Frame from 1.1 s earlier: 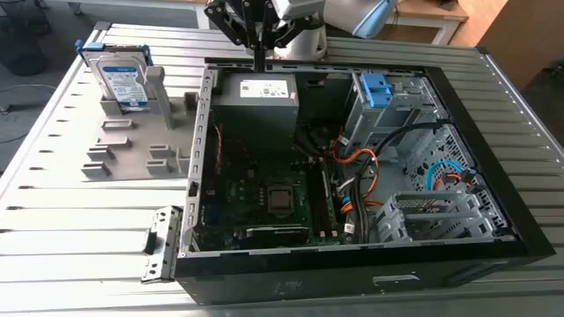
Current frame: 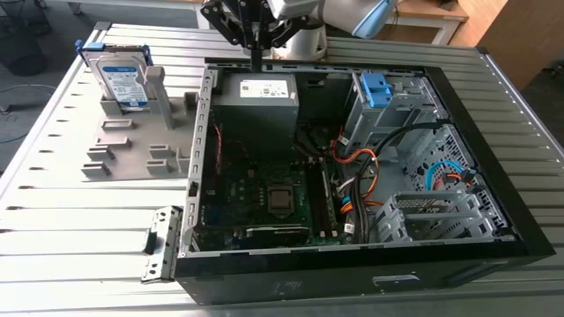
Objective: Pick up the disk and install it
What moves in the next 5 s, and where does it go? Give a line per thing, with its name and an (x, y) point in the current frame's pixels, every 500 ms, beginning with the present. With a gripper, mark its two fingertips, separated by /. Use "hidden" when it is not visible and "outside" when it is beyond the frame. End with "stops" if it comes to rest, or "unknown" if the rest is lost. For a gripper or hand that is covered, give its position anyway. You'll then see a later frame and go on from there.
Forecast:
gripper: (258, 68)/(258, 68) (256, 68)/(255, 68) (254, 68)/(253, 68) (251, 68)/(251, 68) (249, 68)/(249, 68) (248, 67)/(248, 67) (247, 67)/(247, 67) (246, 67)/(246, 67) stops

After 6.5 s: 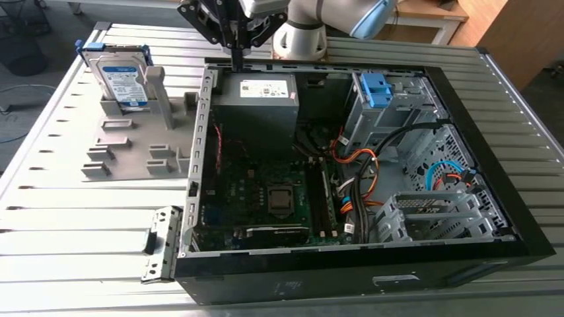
gripper: (240, 67)/(239, 67) (238, 67)/(238, 67) (237, 67)/(236, 67) (235, 67)/(234, 67) (234, 67)/(233, 67) (232, 67)/(232, 67) (231, 67)/(230, 67) (229, 67)/(229, 67) stops

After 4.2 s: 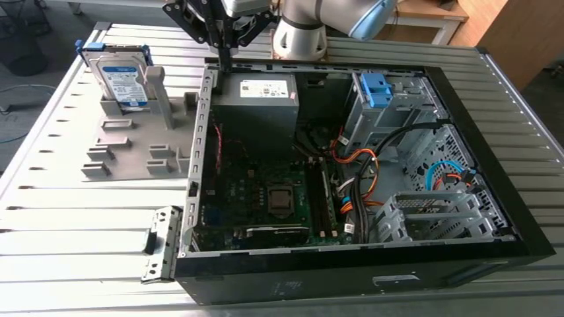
gripper: (228, 67)/(228, 67) (226, 67)/(226, 67) (225, 66)/(224, 66) (224, 66)/(223, 66) (223, 66)/(222, 66) (221, 66)/(221, 66) (220, 66)/(219, 66) (218, 66)/(218, 66) (217, 66)/(216, 66) stops

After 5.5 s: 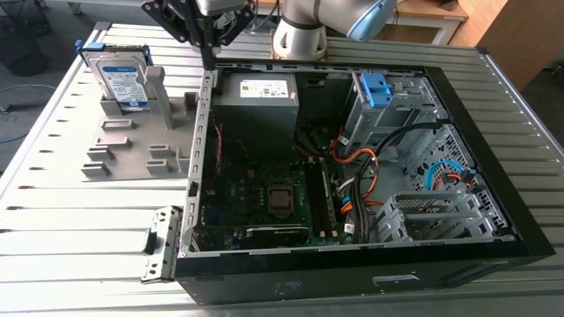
gripper: (212, 66)/(211, 66) (211, 66)/(210, 66) (209, 66)/(209, 66) (208, 66)/(208, 66) (207, 66)/(206, 66) (206, 66)/(205, 66) (204, 66)/(204, 66) (203, 66)/(203, 66) (202, 66)/(201, 65) stops

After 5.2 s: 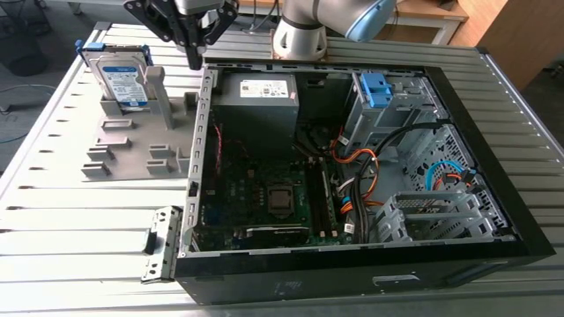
gripper: (198, 65)/(198, 65) (196, 65)/(196, 65) (195, 65)/(194, 65) (193, 65)/(193, 65) (192, 65)/(191, 65) (191, 65)/(190, 65) (189, 65)/(189, 65) (187, 65)/(187, 65) (184, 65)/(184, 65) stops

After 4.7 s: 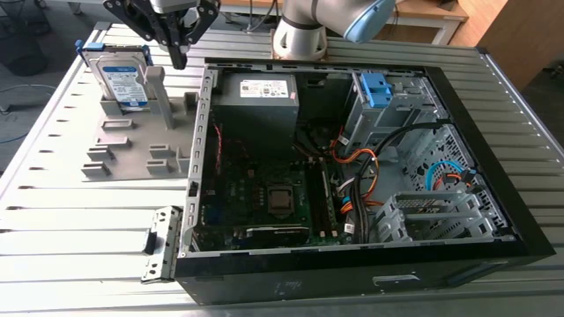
gripper: (182, 65)/(182, 65) (180, 65)/(180, 65) (178, 65)/(177, 65) (176, 65)/(175, 65) (175, 64)/(174, 64) (173, 64)/(173, 64) (173, 64)/(172, 64) (172, 64)/(171, 64) (170, 64)/(169, 64) stops

